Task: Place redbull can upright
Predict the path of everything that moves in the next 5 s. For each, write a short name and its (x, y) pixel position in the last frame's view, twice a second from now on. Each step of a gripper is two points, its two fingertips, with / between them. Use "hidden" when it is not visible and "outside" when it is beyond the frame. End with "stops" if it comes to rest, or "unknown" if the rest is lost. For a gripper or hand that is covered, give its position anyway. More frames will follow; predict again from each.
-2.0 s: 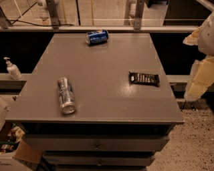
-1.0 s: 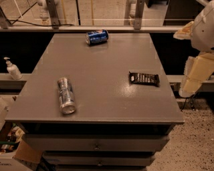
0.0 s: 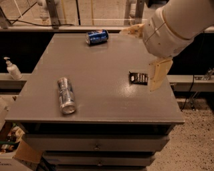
robot gripper: (120, 33)/(150, 91) (117, 33)/(153, 90) (116, 34)/(156, 89) (99, 43)/(146, 86) (84, 54)/(133, 85) (70, 64)/(121, 86) (58, 74)/(110, 90) (48, 81)/(100, 92) (39, 87)/(93, 91) (34, 91)/(87, 90) (41, 94)/(80, 91)

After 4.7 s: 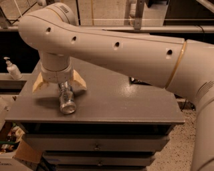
silver Red Bull can: (67, 96) (66, 96) (66, 96) (63, 93) (56, 84) (59, 82) (69, 76) (76, 70) (78, 64) (72, 59) (67, 54)
robot gripper: (33, 92)/(86, 90) (46, 95)/(77, 92) (53, 95)/(74, 93) (54, 91)/(73, 90) (46, 81)/(66, 81) (49, 79)/(69, 79) (60, 73)/(79, 74) (67, 66)/(86, 66) (69, 60)/(87, 60) (63, 54)/(80, 53) (57, 48)/(74, 45)

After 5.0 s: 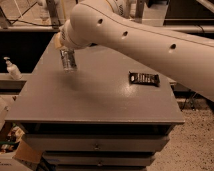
silver Red Bull can: (67, 54) (66, 52) (64, 50) (62, 49) (58, 51) (57, 52) (64, 54) (71, 58) (69, 61) (68, 62) (68, 63)
robot gripper: (57, 48)/(74, 45) (54, 45)/(70, 41) (52, 41)/(67, 37) (49, 40)/(63, 35) (44, 42)/(59, 37) (43, 43)/(58, 38) (51, 47)/(65, 41) (59, 52)/(71, 45) (57, 57)/(69, 48) (57, 59)/(69, 49) (57, 60)/(69, 50)

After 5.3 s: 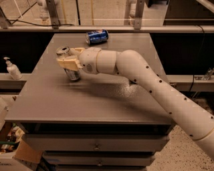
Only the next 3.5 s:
robot gripper: (57, 60)/(69, 50) (55, 61)/(68, 50) (53, 64)/(68, 48) (55, 67)/(78, 43) (60, 69)/(86, 41) (70, 69)/(97, 38) (81, 68)/(109, 36) (91, 68)/(120, 35)

